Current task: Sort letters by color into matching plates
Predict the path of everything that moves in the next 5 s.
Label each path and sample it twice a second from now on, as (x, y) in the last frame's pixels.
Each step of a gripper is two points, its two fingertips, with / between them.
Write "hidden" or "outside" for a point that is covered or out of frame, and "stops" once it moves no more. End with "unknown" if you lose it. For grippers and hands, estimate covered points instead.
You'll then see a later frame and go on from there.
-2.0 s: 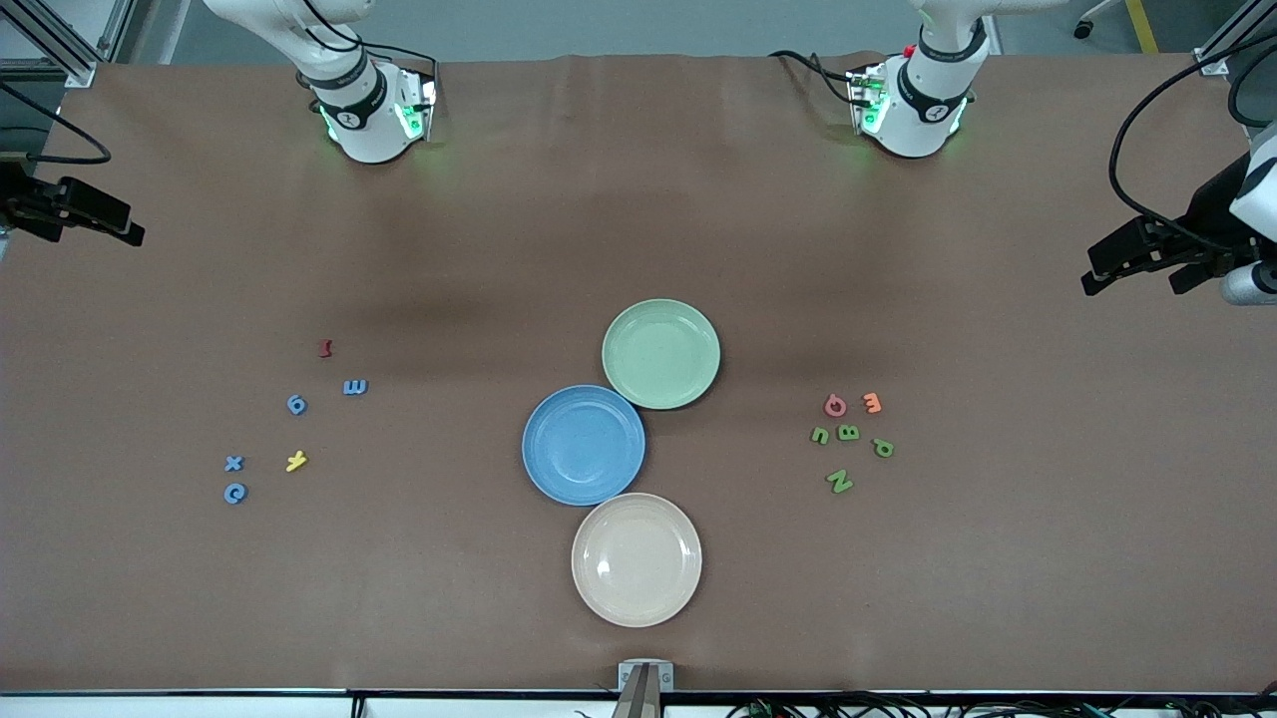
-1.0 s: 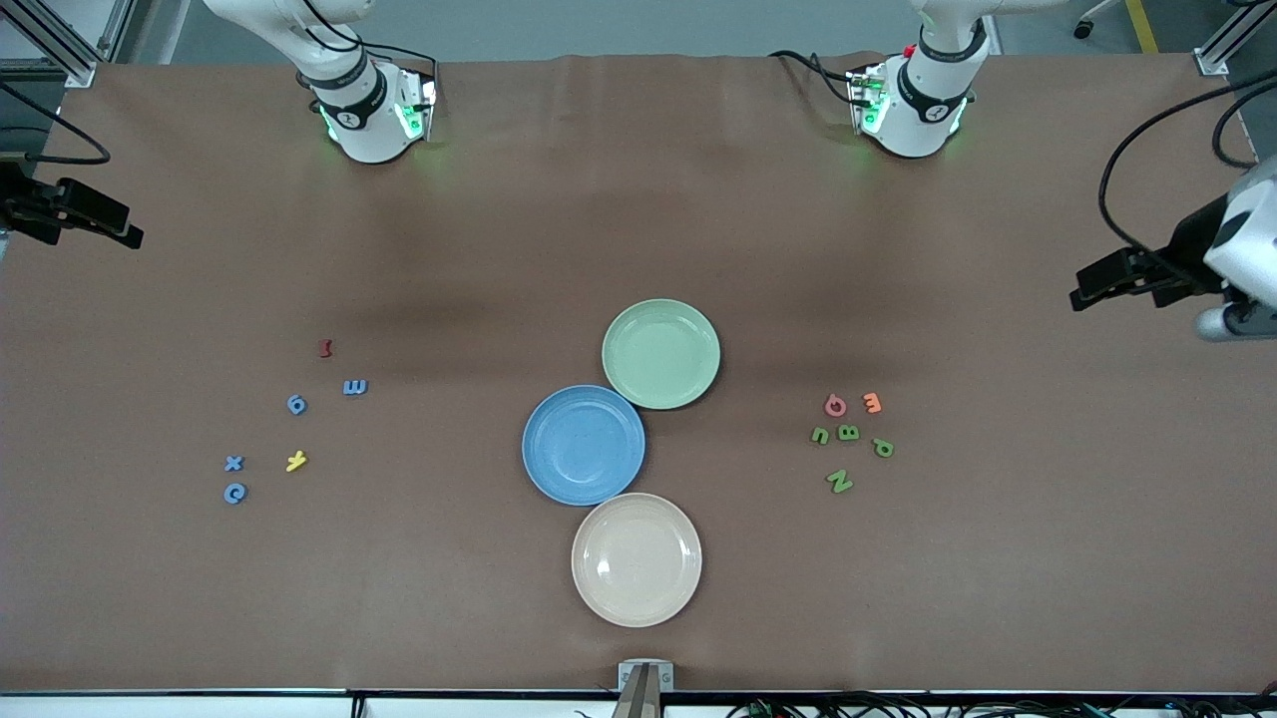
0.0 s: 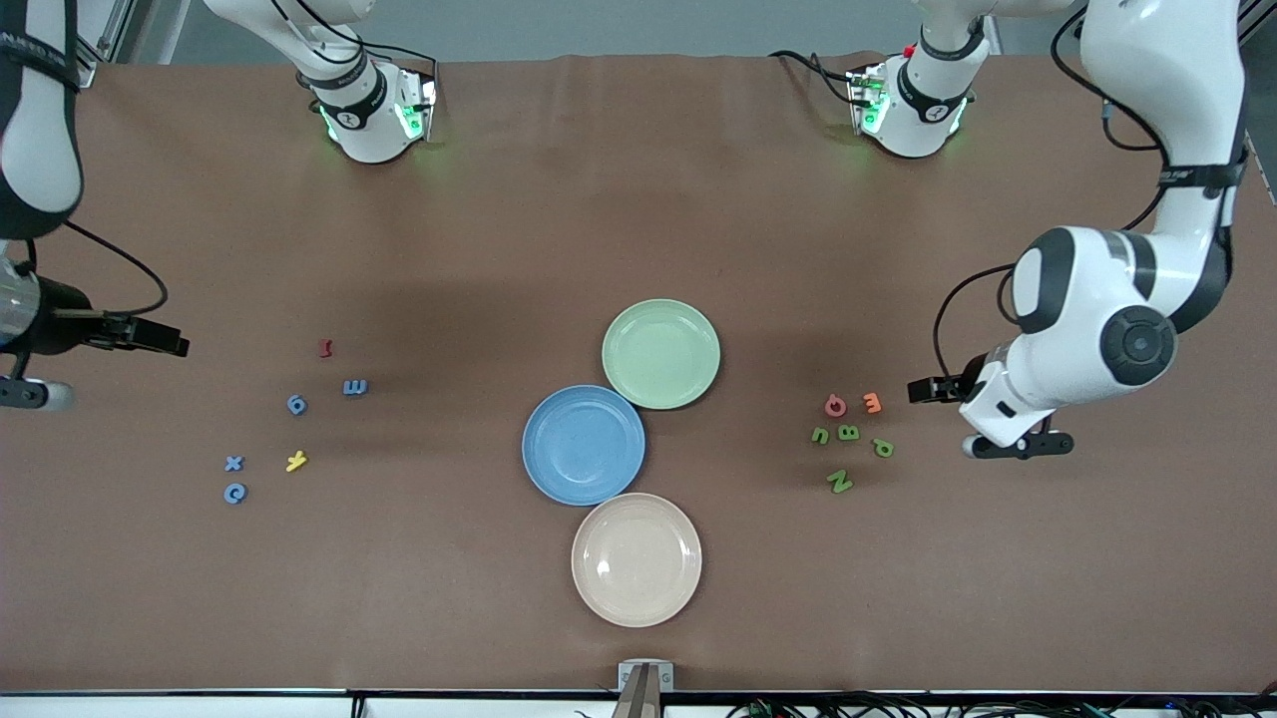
robot's left gripper: (919, 392)/(977, 388) (892, 410)/(946, 406) (882, 422)/(934, 418) (870, 431)/(917, 427) (873, 436)/(909, 434) (882, 440)/(902, 438) (883, 444)/(900, 443) (833, 407)/(851, 404) (726, 348)/(743, 344) (694, 332)/(710, 329) (667, 326)/(685, 322)
robot's right gripper: (118, 344)/(185, 350) (167, 375)/(225, 383) (231, 382)/(284, 390) (305, 381)/(356, 386) (324, 388)/(371, 393) (331, 387)/(373, 392) (336, 385)/(372, 389) (345, 386)/(366, 388) (365, 385)/(386, 388) (455, 406)/(477, 413) (527, 431)/(547, 441)

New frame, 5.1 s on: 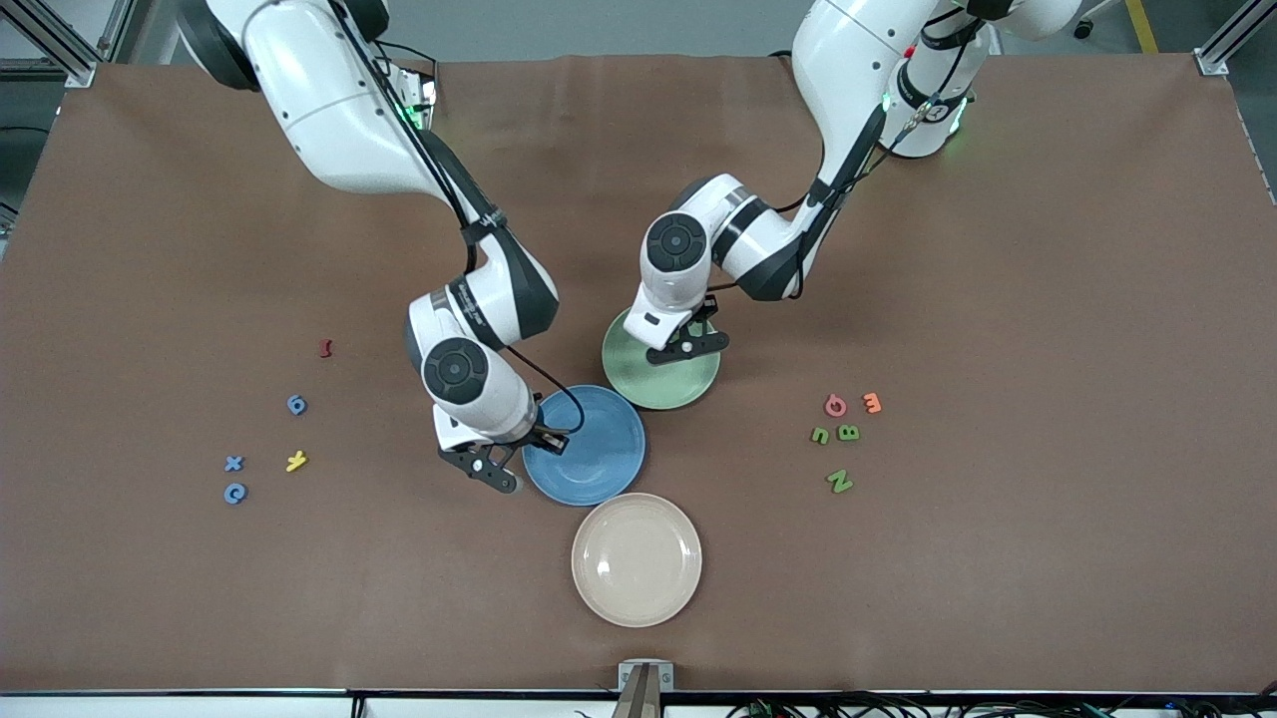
robot's left gripper: (666, 326)/(684, 322) (664, 345)/(711, 332) (737, 397)/(789, 385) (794, 446)/(843, 428) (813, 477)/(859, 455) (818, 487)/(861, 465) (825, 487)/(852, 474) (829, 486)/(847, 478) (820, 475)/(838, 466) (732, 417)/(751, 408) (661, 359)/(679, 350)
robot's right gripper: (531, 435)/(552, 445) (569, 437)/(588, 449) (575, 433)/(596, 446) (551, 438)/(594, 465) (460, 451)/(509, 475) (294, 420)/(342, 447) (221, 391)/(260, 427) (256, 376)/(286, 413) (270, 372)/(299, 408) (274, 384)/(304, 418) (281, 391)/(302, 416)

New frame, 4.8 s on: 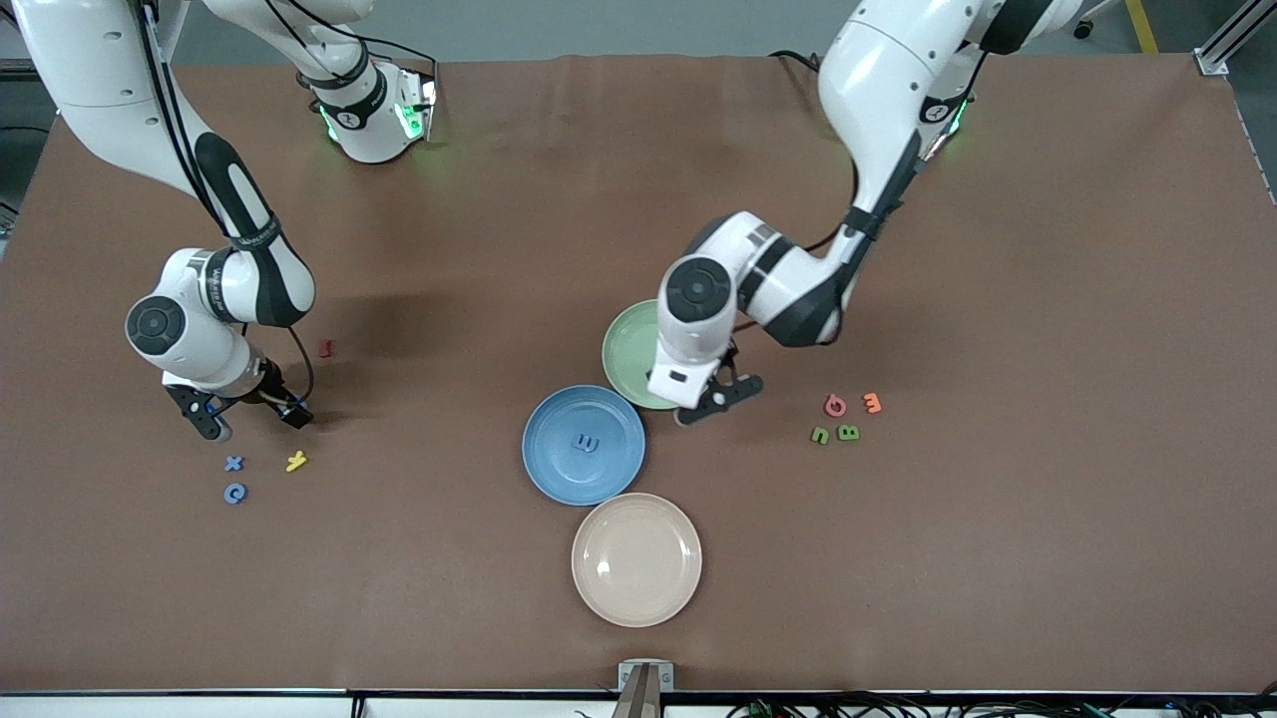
robot's left gripper: (684, 381)/(702, 372) (651, 346)/(669, 338) (647, 339)/(664, 331) (637, 340)/(665, 326) (631, 355)/(679, 335) (715, 396)/(768, 382) (762, 418)/(815, 413) (785, 428)/(837, 426) (786, 432)/(831, 431) (795, 432)/(839, 432) (798, 433)/(835, 433)
robot's right gripper: (277, 386)/(304, 418) (282, 394)/(301, 416) (284, 396)/(301, 415) (286, 399)/(298, 413) (295, 402)/(308, 415) (407, 424)/(424, 435) (494, 445)/(513, 455) (561, 443)/(580, 451) (568, 447)/(586, 455) (574, 441)/(593, 449) (578, 438)/(596, 446)

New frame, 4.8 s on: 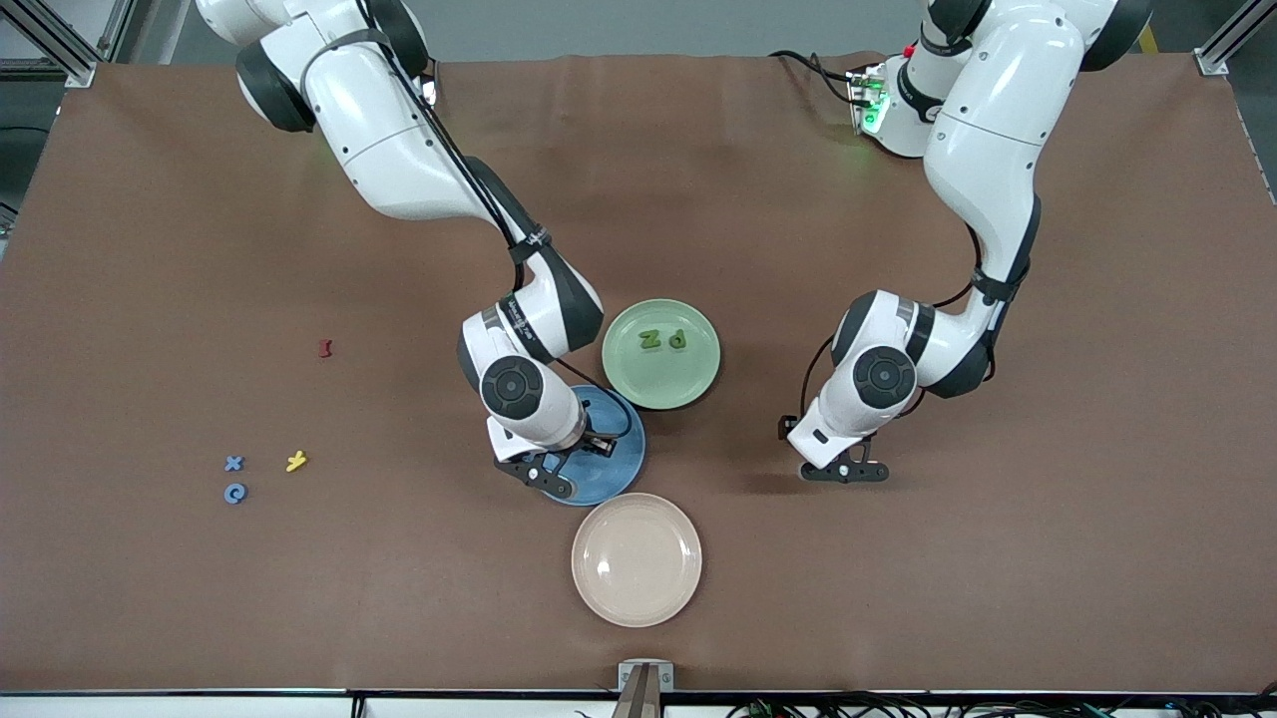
robot's left gripper: (796, 432)/(839, 432) (802, 434)/(828, 433) (808, 434)/(822, 434) (785, 427)/(800, 427) (699, 370)/(714, 368) (658, 350)/(672, 346) (641, 363)/(655, 360) (635, 368)/(657, 363) (625, 386)/(676, 374) (703, 413)/(756, 400) (795, 429)/(848, 417)
robot's right gripper: (578, 438)/(596, 446) (577, 439)/(596, 447) (573, 437)/(592, 445) (570, 434)/(588, 442) (568, 431)/(587, 440) (569, 432)/(587, 440) (562, 431)/(591, 443) (545, 435)/(592, 455) (448, 457)/(496, 481) (304, 472)/(359, 490) (207, 492)/(266, 490)

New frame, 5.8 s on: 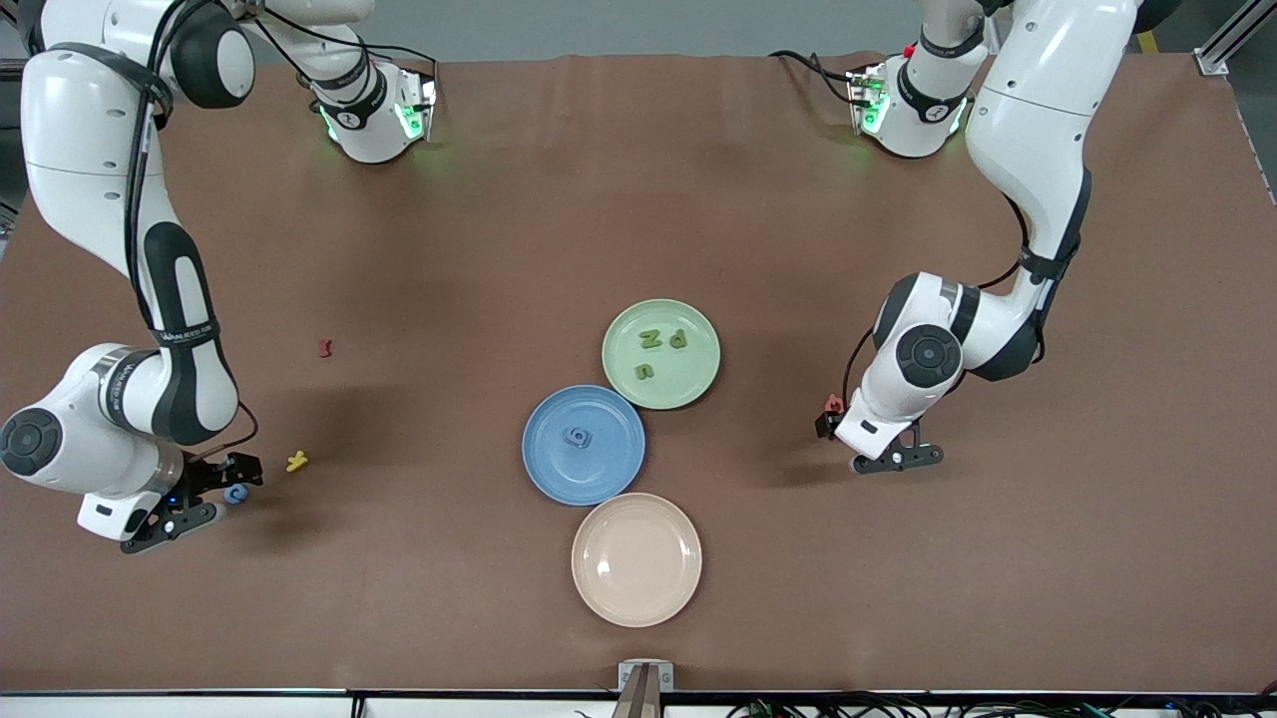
round blue letter G: (235, 493) (235, 493) (235, 493) (235, 493) (235, 493) (270, 496) (363, 481) (472, 460) (565, 443) hidden hidden
robot's left gripper: (835, 429)/(887, 420) (837, 429)/(878, 422) (844, 430)/(867, 426) (845, 432)/(864, 429) (788, 406)/(808, 401) (699, 366)/(718, 360) (673, 351)/(691, 346) (673, 361)/(692, 356) (674, 371)/(693, 365) (656, 385)/(703, 370) (700, 403)/(756, 385)
robot's right gripper: (202, 504)/(256, 481) (206, 496)/(255, 475) (215, 497)/(251, 482) (217, 498)/(250, 484) (225, 497)/(245, 489) (256, 498)/(276, 493) (342, 482)/(362, 484) (466, 451)/(485, 459) (539, 436)/(556, 447) (566, 432)/(583, 443) (566, 432)/(582, 443)

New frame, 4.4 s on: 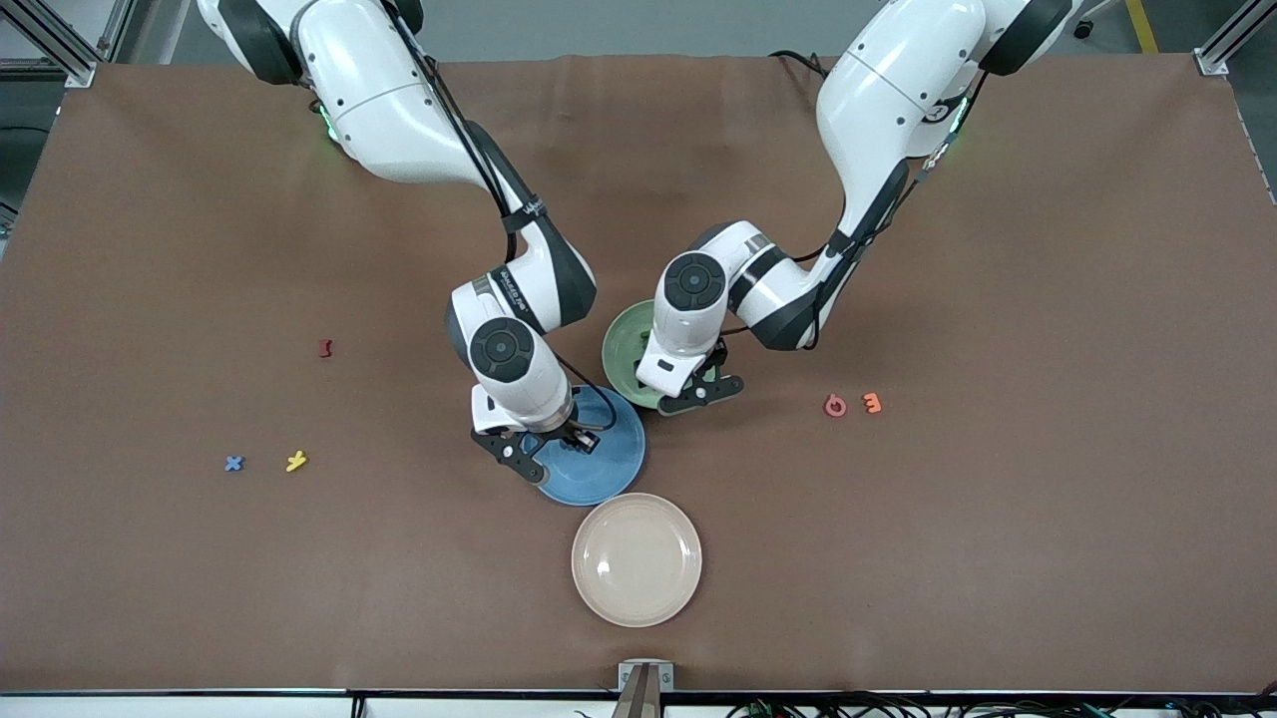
robot's left gripper: (658, 381)/(700, 368) (687, 404)/(741, 386) (791, 378)/(856, 363) (936, 331)/(1011, 324) (1075, 305)/(1157, 303) (1108, 310)/(1197, 308) (1121, 321)/(1211, 319) (1115, 321)/(1205, 319) (1117, 322)/(1208, 320) (1108, 327)/(1196, 326) (1095, 328)/(1183, 327)
robot's right gripper: (563, 433)/(580, 444) (566, 431)/(583, 442) (565, 431)/(581, 442) (567, 430)/(583, 441) (569, 429)/(585, 440) (571, 428)/(587, 439) (559, 419)/(597, 445) (536, 434)/(582, 459) (388, 460)/(441, 475) (252, 462)/(305, 471) (206, 449)/(258, 457)

